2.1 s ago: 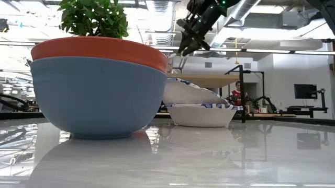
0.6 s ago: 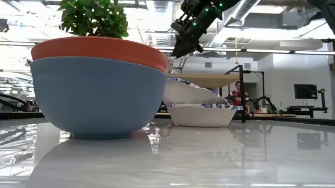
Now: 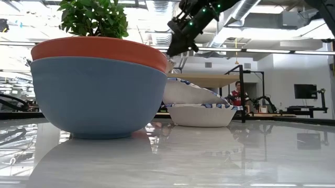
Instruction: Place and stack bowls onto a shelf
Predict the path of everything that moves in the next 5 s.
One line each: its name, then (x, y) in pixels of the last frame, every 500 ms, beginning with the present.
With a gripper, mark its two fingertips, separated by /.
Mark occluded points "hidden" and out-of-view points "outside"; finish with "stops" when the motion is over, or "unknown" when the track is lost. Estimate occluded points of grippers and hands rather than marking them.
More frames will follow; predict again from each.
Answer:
robot's right gripper: (167, 53)/(170, 55) (170, 52)/(172, 54) (175, 42)/(177, 45) (186, 15)/(188, 19) (213, 3)/(214, 8) outside/(228, 4) (221, 8)/(222, 16) (223, 46)/(222, 57) (206, 45)/(206, 54) (187, 53)/(189, 61) (181, 54)/(185, 63)

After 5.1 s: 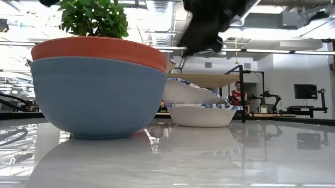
white paper bowl with blue pattern: (193, 98) (193, 98) (193, 98) (194, 101) (199, 108) (200, 110) (200, 110) (201, 111) (200, 104) (191, 66) (182, 29)
robot's right gripper: (178, 45)/(182, 56) (186, 42)/(188, 50) (185, 43)/(188, 48) (184, 75)/(185, 76) (185, 94)/(189, 91) (184, 95)/(187, 93) (185, 98)/(187, 96) (185, 100)/(187, 99) (190, 103)/(190, 103) (193, 73)/(193, 73) outside

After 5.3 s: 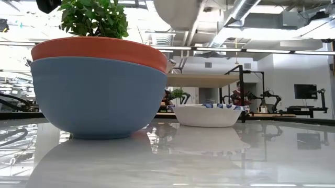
white paper bowl with blue pattern: (177, 6) (151, 17) (152, 48) (155, 49) (156, 52) (156, 53) (157, 55) (158, 58) (159, 61) stops
robot's left gripper: outside (81, 2)/outside (80, 7)/outside stops
robot's right gripper: outside outside (146, 33)/(146, 33) (149, 32)/(149, 33) (151, 33)/(151, 34) (150, 25)/(152, 27) (150, 36)/(152, 35) (151, 40)/(153, 39) (191, 31)/(191, 34) (215, 82)/(211, 81) (216, 112)/(213, 108)

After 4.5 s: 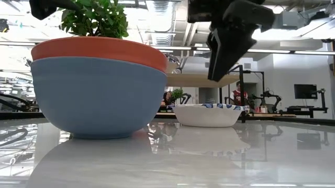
white paper bowl with blue pattern: (208, 115) (208, 115) (207, 110) (202, 75) (182, 12) (163, 28) (155, 49) (155, 54) stops
robot's left gripper: (79, 8)/outside (78, 8)/outside (78, 10)/outside (78, 10)/outside (77, 13)/(78, 1) (77, 15)/(79, 4) stops
robot's right gripper: (215, 82)/(211, 81) (216, 112)/(213, 108) (215, 113)/(215, 113) (220, 48)/(219, 49) outside (163, 14)/(163, 14) (156, 46)/(156, 46) (156, 50)/(156, 49) (156, 50)/(156, 50) (155, 47)/(155, 47) (156, 45)/(157, 45)

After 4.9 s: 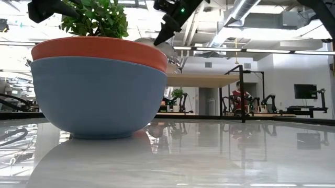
white paper bowl with blue pattern: (156, 53) (159, 61) (159, 61) (159, 61) (159, 61) (159, 61) (159, 61) hidden hidden hidden hidden
robot's left gripper: (78, 15)/(80, 4) (79, 15)/(82, 5) (76, 15)/(77, 3) (71, 11)/outside (68, 8)/outside outside outside outside (65, 4)/outside (65, 11)/outside (65, 14)/(62, 2)
robot's right gripper: (156, 44)/(156, 44) (156, 43)/(158, 43) (162, 7)/(164, 12) outside outside outside (180, 2)/(186, 18) (155, 77)/(167, 83) (148, 76)/(160, 80) (147, 90)/(158, 93) (156, 86)/(156, 86)

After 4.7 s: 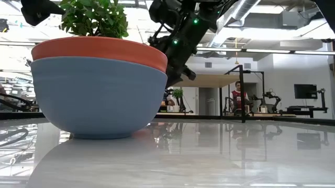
green bowl: hidden hidden (177, 16) (183, 26) (192, 43) (202, 60) (202, 64) stops
robot's left gripper: (64, 13)/(62, 0) (65, 16)/(62, 4) (64, 16)/(62, 4) (63, 17)/(62, 6) (68, 18)/(68, 7) (70, 18)/(71, 8) (70, 18)/(71, 8) (69, 19)/(70, 6) (67, 21)/(68, 8) (64, 25)/(64, 12) (62, 29)/(62, 18)
robot's right gripper: (151, 91)/(156, 93) (157, 78)/(158, 79) (179, 43)/(179, 43) (206, 30)/(207, 30) (217, 50)/(217, 51) (215, 66)/(216, 66) (212, 66)/(215, 67) (203, 51)/(211, 55) (187, 21)/(194, 30) (191, 35)/(202, 44) (186, 55)/(199, 66)

